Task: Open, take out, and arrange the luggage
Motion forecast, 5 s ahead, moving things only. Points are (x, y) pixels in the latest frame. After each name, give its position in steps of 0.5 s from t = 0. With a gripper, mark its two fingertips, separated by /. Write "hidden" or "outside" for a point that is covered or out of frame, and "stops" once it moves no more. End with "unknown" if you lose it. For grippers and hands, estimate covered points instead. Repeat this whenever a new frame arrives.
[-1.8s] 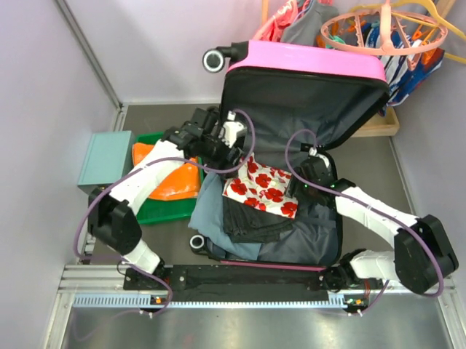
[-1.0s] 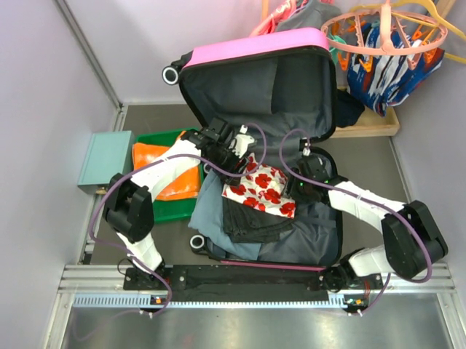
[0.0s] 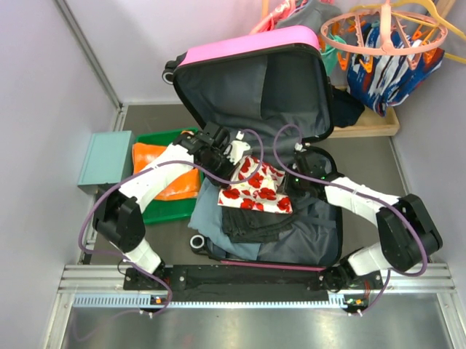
white cloth with red flowers: (255, 187) (253, 188) (249, 186) (241, 181) (231, 175) (220, 171) (197, 173) (173, 176) (169, 175) stops
robot's left gripper: (227, 188)/(227, 188) (225, 188)/(225, 188) (221, 189)/(221, 189) (220, 190)/(220, 190) (220, 190)/(220, 190) (200, 173)/(200, 173) (165, 169)/(165, 169) (145, 189)/(145, 189) (146, 188)/(146, 188) (140, 178)/(147, 180) (161, 165)/(162, 166)
robot's right gripper: (278, 191)/(280, 191) (275, 193)/(290, 193) (263, 208)/(271, 196) (270, 216)/(275, 203) (272, 199)/(273, 198) (254, 186)/(254, 186) (215, 176)/(216, 175) (193, 187)/(193, 187) (191, 187)/(191, 186) (189, 198)/(190, 183) (194, 185)/(199, 171)

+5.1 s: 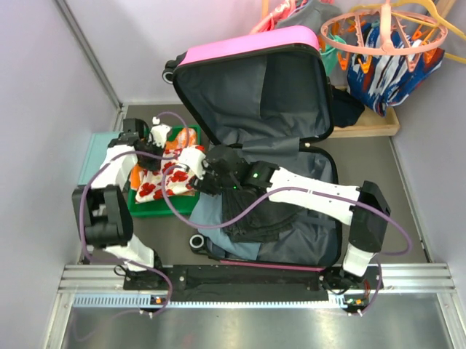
folded dark gray jeans: (258, 205) (258, 205) (258, 205) (258, 205) (254, 207) (252, 209) (248, 208) (228, 187) (186, 164) (166, 172) (166, 171)
robot's left gripper: (158, 168)/(159, 169) (152, 169)/(154, 170) (181, 160)/(186, 164) (220, 182)/(231, 193) (222, 193)/(237, 200) (229, 195)/(240, 198) (235, 192)/(236, 192) (214, 173)/(215, 173) (165, 151)/(166, 152) (151, 162)/(152, 162) (142, 155)/(150, 159)
robot's right gripper: (201, 187)/(206, 174) (223, 187)/(231, 175) (262, 175)/(276, 169) (266, 192)/(285, 190) (256, 188)/(269, 187) (252, 200)/(265, 197) (254, 200)/(270, 196) (256, 195)/(274, 190) (259, 197)/(277, 191) (260, 198)/(279, 192) (263, 197)/(281, 194)

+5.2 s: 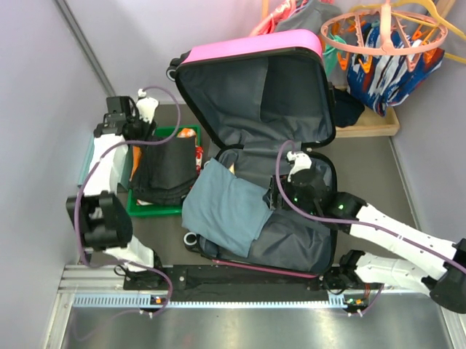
folded blue cloth: (226, 208) (226, 208) (225, 208) (222, 203) (206, 180) (167, 155) (162, 157) (162, 160) (164, 161) (169, 163) (170, 164)
robot's left gripper: (137, 137)/(149, 143) (186, 163)/(199, 175) (200, 185)/(207, 190) (202, 188)/(202, 188) (186, 170)/(186, 170) (137, 142)/(137, 142) (137, 148)/(137, 148) (128, 143)/(141, 147) (130, 133)/(146, 140) (164, 159)/(174, 164) (172, 150)/(184, 158)
robot's right gripper: (264, 197)/(283, 194) (258, 225)/(279, 224) (247, 225)/(261, 224) (255, 219)/(256, 219) (252, 204)/(253, 204) (194, 165)/(195, 164) (194, 155)/(195, 155) (198, 156)/(211, 150) (253, 150)/(273, 141) (315, 173)/(336, 173) (332, 175)/(334, 175)

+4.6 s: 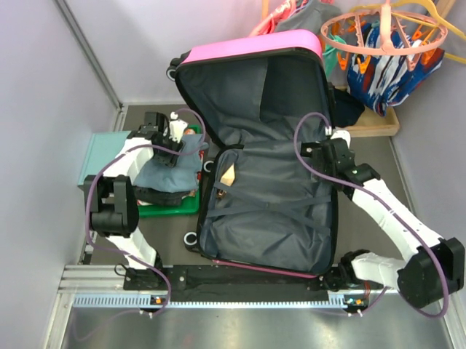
pink suitcase: (259, 152) (261, 148) (263, 145) stops
robot's left gripper: (164, 159)/(174, 165) (172, 149)/(185, 157) (124, 158)/(142, 162) (109, 178)/(125, 185) (101, 183)/(116, 186) (87, 194)/(103, 193) (97, 195)/(111, 192) (105, 187)/(107, 187) (97, 191)/(108, 189) (98, 183)/(112, 182) (102, 180)/(109, 180)
robot's right gripper: (318, 174)/(339, 175) (333, 173)/(334, 173) (334, 163)/(335, 163) (334, 161)/(347, 164) (334, 153)/(348, 156) (331, 153)/(344, 155) (330, 153)/(343, 155) (329, 153)/(342, 155) stops

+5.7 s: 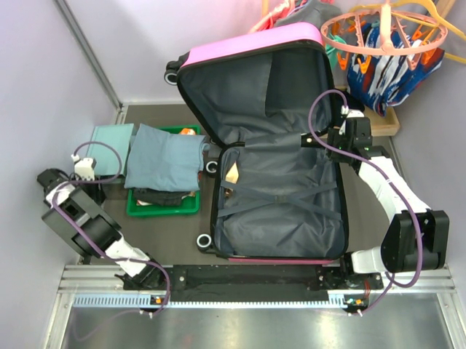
clear plastic drawer: (103, 185) (102, 199) stops
beige cosmetic tube: (231, 178) (231, 178) (230, 178) (230, 179) (229, 180) (229, 182) (233, 184) (237, 171) (241, 154) (234, 151) (200, 153)
robot's left gripper: (97, 197)/(105, 198) (94, 218)/(108, 220) (127, 186)/(142, 193) (145, 173)/(160, 179) (144, 172)/(159, 179) (145, 172)/(160, 179) (145, 172)/(160, 179) (156, 168)/(170, 175) (208, 151)/(219, 167) (231, 147)/(241, 161) (223, 149)/(223, 150)
robot's right gripper: (326, 153)/(339, 155) (324, 152)/(337, 153) (289, 154)/(302, 153) (238, 166)/(253, 169) (227, 165)/(240, 170) (230, 166)/(230, 166) (231, 166)/(232, 166) (239, 157)/(239, 157) (248, 127)/(248, 127) (235, 130)/(236, 130) (227, 133)/(236, 131)

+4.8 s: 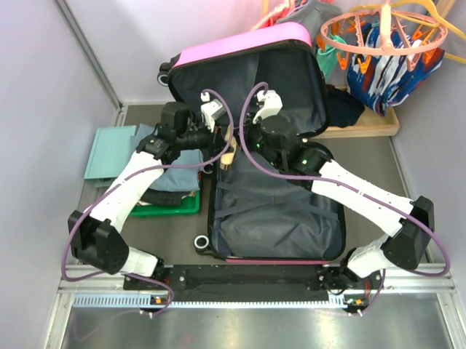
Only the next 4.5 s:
teal drawer box: (111, 156) (111, 156) (111, 156) (111, 156) (111, 156) (111, 156) (111, 155) (111, 151) (111, 147) (111, 147)
clear plastic drawer: (102, 200) (102, 200) (102, 200) (102, 200) (102, 200) (102, 200) (103, 195) (105, 180) (106, 169) (106, 169)
beige cosmetic tube: (229, 150) (137, 158) (107, 186) (111, 189) (111, 195) (109, 194) hidden hidden hidden hidden
robot's left gripper: (232, 148)/(232, 148) (137, 156)/(139, 157) (105, 188)/(107, 188) (107, 197)/(109, 198) (95, 185)/(112, 190) (104, 222)/(104, 222) (104, 222)/(106, 223) (104, 186)/(109, 187) (103, 176)/(113, 177) (119, 161)/(143, 169)
robot's right gripper: (233, 131)/(234, 131) (234, 136)/(252, 132) (236, 143)/(254, 138) (237, 144)/(255, 139) (237, 146)/(255, 141) (237, 148)/(254, 142) (236, 149)/(254, 143) (240, 150)/(257, 145) (250, 151)/(270, 146) (305, 146)/(334, 147)

